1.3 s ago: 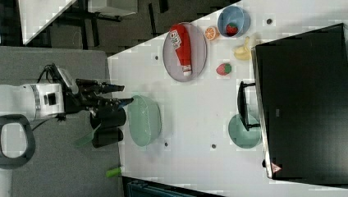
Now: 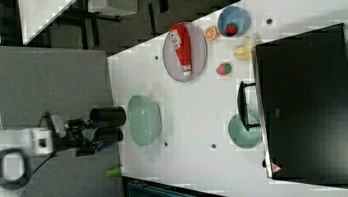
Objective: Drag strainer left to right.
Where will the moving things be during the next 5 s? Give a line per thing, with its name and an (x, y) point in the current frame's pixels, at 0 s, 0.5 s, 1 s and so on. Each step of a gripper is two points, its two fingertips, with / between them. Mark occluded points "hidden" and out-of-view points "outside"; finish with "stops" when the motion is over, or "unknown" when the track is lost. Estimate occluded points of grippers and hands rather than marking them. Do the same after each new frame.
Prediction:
green oval strainer: (145, 121) (145, 121) (145, 121) (146, 121) (149, 120) (152, 120) (162, 117) (178, 114) (191, 111) (201, 109) (206, 108)
black robot gripper: (103, 124)/(115, 142) (114, 128)/(122, 142) (133, 124)/(138, 139) (155, 117)/(157, 137) (156, 114)/(159, 135) (157, 112)/(160, 133) (167, 108)/(170, 131) (184, 103)/(187, 128) (199, 99)/(202, 125) (211, 97)/(215, 124) (197, 97)/(203, 124)

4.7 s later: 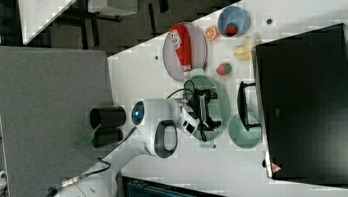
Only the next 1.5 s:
black robot gripper: (216, 96)/(220, 124) (181, 99)/(189, 125) (146, 102)/(158, 125) (112, 120)/(126, 144)

